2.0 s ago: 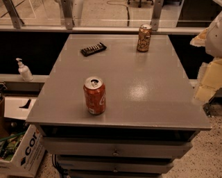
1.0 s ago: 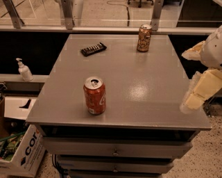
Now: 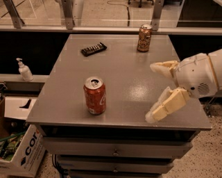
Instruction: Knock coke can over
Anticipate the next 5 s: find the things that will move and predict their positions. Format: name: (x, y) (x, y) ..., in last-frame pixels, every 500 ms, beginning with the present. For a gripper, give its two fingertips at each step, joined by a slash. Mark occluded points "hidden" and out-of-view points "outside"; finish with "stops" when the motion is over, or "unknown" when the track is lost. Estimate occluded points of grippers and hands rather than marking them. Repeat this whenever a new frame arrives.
red Coke can: (95, 96) (95, 96) (95, 96) (95, 96) (95, 96) (91, 96) (86, 97) (87, 96) (96, 88) (109, 78) (124, 71)
robot gripper: (151, 66)/(148, 119) (138, 67)/(134, 121) (133, 68)/(129, 123) (123, 71)/(118, 126) (105, 73)/(97, 130) (93, 76)/(85, 129) (83, 83)/(75, 120) (81, 87)/(76, 109) (90, 81)/(86, 97) (103, 71)/(101, 87) (118, 66)/(117, 83)

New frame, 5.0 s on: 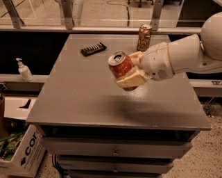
red Coke can: (124, 71) (130, 75) (135, 78) (138, 82) (140, 84) (144, 87) (153, 91) (161, 91) (163, 92) stops
robot gripper: (118, 66)/(117, 83) (125, 70)/(125, 87) (130, 72)/(131, 91) (132, 75)/(135, 95) (133, 77)/(137, 98) (137, 80)/(142, 100) (145, 83)/(153, 103) (152, 83)/(162, 104) (154, 84)/(165, 104) stops

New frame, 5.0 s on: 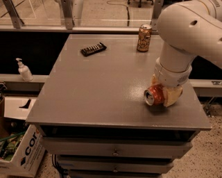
red Coke can: (163, 92) (163, 93) (163, 93) (161, 99) stops
robot gripper: (153, 84)/(166, 106) (152, 84)/(165, 106) (152, 83)/(166, 108) (147, 81)/(176, 115) (146, 75)/(181, 116) (155, 73)/(186, 117) (166, 70)/(190, 117) (179, 67)/(196, 115) (184, 67)/(197, 115) (185, 67)/(197, 115) (186, 68)/(197, 115)

